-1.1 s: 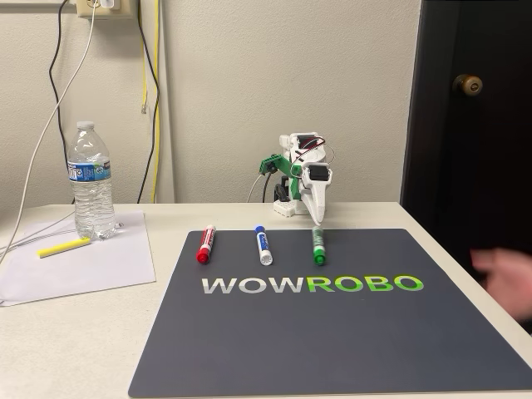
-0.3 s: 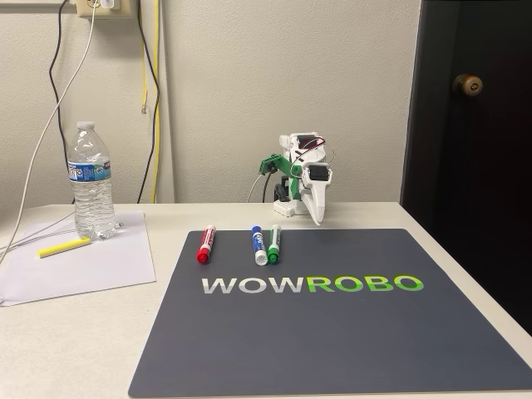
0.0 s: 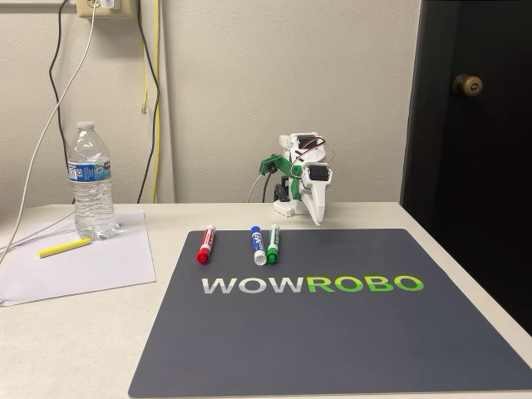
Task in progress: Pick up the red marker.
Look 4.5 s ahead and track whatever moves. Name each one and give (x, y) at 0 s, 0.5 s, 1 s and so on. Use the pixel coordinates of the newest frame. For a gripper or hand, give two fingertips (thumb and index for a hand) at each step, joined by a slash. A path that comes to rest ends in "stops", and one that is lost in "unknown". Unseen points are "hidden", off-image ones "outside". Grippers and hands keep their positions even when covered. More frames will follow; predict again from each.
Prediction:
black marker: hidden hidden hidden (467, 230) (426, 235) (371, 242) stops
white robot gripper: (318, 224)/(320, 223) (318, 224)/(320, 223) (315, 213)/(318, 211) (291, 189)/(294, 187) (247, 192)/(251, 191) (215, 216)/(222, 216) (199, 234)/(222, 236) (199, 245)/(225, 248) (202, 252)/(216, 253) (198, 250)/(210, 253)
human hand: outside outside outside (468, 241)/(466, 218) (445, 237)/(433, 216) (436, 237)/(414, 220) (521, 259)/(520, 248) outside outside outside

